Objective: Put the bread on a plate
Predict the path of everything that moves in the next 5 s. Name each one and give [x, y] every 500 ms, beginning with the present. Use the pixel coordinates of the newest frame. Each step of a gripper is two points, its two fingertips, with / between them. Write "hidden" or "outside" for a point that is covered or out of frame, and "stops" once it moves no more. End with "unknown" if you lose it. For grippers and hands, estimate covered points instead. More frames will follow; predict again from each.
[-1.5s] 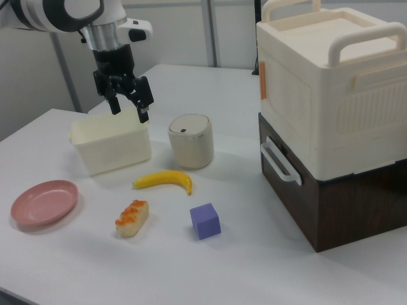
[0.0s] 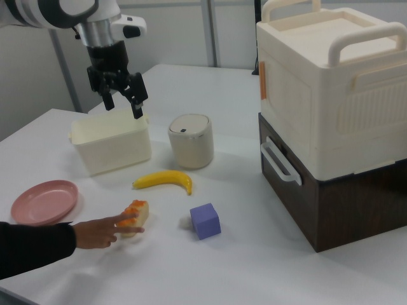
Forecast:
bread roll: [132, 218] [127, 216] [122, 215] [117, 213] [116, 213] [116, 213] [116, 213] [116, 213] [116, 213] [108, 201] [97, 187]
crumpled white paper ball: [186, 223] [183, 219] [179, 216] [176, 212] stops
robot gripper: [110, 109]/[139, 118] [110, 107]/[138, 116] [110, 106]/[138, 114] [109, 104]/[138, 112] [108, 105]/[137, 113] [110, 124]/[132, 137] [112, 150]/[126, 167] [108, 185]/[114, 203] [109, 202]/[113, 218] [101, 194]/[105, 207] [90, 178]/[94, 189]

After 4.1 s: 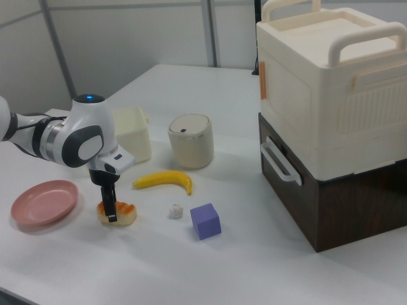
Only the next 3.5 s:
bread roll: [116, 213] [106, 197] [91, 189] [67, 199] [44, 209] stops
robot gripper: [109, 206]/[113, 221] [98, 190]/[103, 203] [84, 177]/[89, 187] [59, 169]/[65, 180] [35, 162]/[40, 174] [56, 135]/[72, 150] [85, 122]/[109, 133] [106, 113]/[134, 121]

